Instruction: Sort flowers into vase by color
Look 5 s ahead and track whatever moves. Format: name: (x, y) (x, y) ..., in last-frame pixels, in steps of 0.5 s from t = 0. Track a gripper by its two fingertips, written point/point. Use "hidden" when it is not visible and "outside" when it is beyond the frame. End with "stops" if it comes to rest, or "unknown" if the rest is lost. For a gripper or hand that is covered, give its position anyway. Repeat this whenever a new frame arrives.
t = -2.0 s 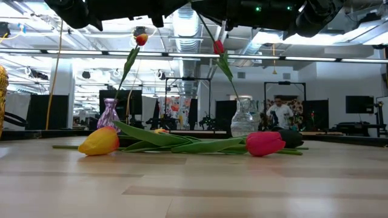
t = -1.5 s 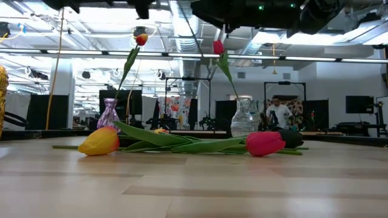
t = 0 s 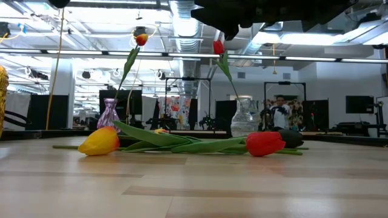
robot's left gripper: outside outside outside outside outside outside outside outside (134, 1)/outside stops
robot's right gripper: (194, 3)/(191, 16) (194, 2)/(191, 16) (194, 2)/(191, 17) (194, 3)/(191, 18) (194, 4)/(191, 18) (194, 4)/(191, 18) (193, 9)/(192, 22) (201, 74)/(205, 79) (213, 101)/(217, 104) (219, 116)/(222, 118) (213, 140)/(218, 139)

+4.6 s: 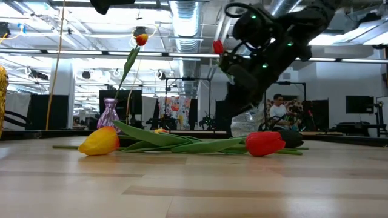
black tulip: (246, 142) (246, 142) (246, 142) (248, 128) (244, 100) (215, 69) (190, 44) (176, 28) (165, 16) (166, 15) (167, 12)
robot's left gripper: outside (132, 2)/outside (132, 2)/outside (132, 2)/outside (133, 2)/outside (133, 2)/outside (140, 17)/(138, 9) (152, 19)/(151, 10) (157, 28)/(157, 21) (158, 22)/(158, 22) (158, 22)/(158, 22)
robot's right gripper: (215, 120)/(219, 121) (213, 143)/(218, 142) (218, 146)/(219, 145) (220, 132)/(221, 132) (219, 105)/(219, 105) (202, 69)/(202, 69) (176, 38)/(175, 37) (166, 22)/(166, 22) (163, 17)/(162, 16) (163, 17)/(162, 15) (159, 12)/(158, 8)

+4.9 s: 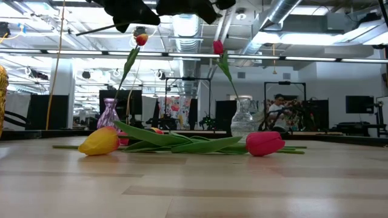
black tulip: (167, 12) (167, 16) (109, 8) hidden (58, 2) (66, 3) (74, 3) (81, 4) (88, 4) (92, 4) hidden
robot's left gripper: (159, 22)/(159, 21) (158, 23)/(158, 23) (145, 5)/(145, 5) outside outside outside outside outside outside outside outside
robot's right gripper: (160, 13)/(159, 10) (156, 10)/outside outside (159, 10)/(165, 10) (160, 37)/(166, 38) outside outside outside outside outside outside

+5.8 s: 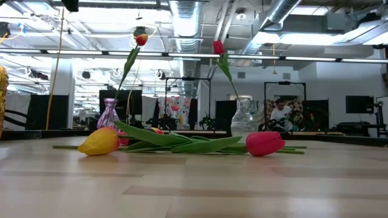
black tulip: hidden (2, 2) (11, 6) (18, 9) (20, 9) (21, 9) (21, 9) (18, 9) stops

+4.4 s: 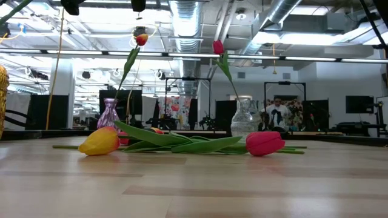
black tulip: (18, 9) (18, 9) (18, 9) (16, 8) (13, 7) (12, 7) (9, 6) (7, 5) (5, 4) stops
robot's right gripper: outside outside outside outside outside outside outside outside outside (180, 10)/(185, 24) (214, 91)/(216, 93)

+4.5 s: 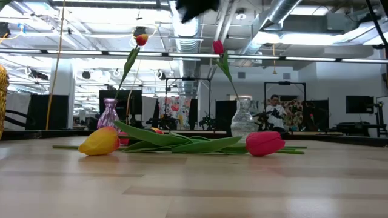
red and yellow tulip: (191, 139) (191, 139) (191, 139) (191, 139) (191, 139) (191, 139) (191, 140) (189, 124) (181, 75) (171, 28) (158, 14)
robot's left gripper: outside outside (125, 5)/outside (141, 15)/(140, 9) (141, 30)/(142, 26) (141, 32)/(142, 29) (141, 33)/(142, 29) (141, 33)/(142, 29) (142, 29)/(143, 26) (134, 15)/(135, 10) (124, 4)/outside
robot's right gripper: (180, 10)/(185, 24) (214, 91)/(216, 93) (214, 117)/(215, 117) (194, 117)/(201, 117) (171, 108)/(181, 112) (158, 130)/(169, 130) (162, 144)/(170, 143) (166, 129)/(167, 129) (162, 71)/(162, 72) (156, 2)/(156, 3) outside

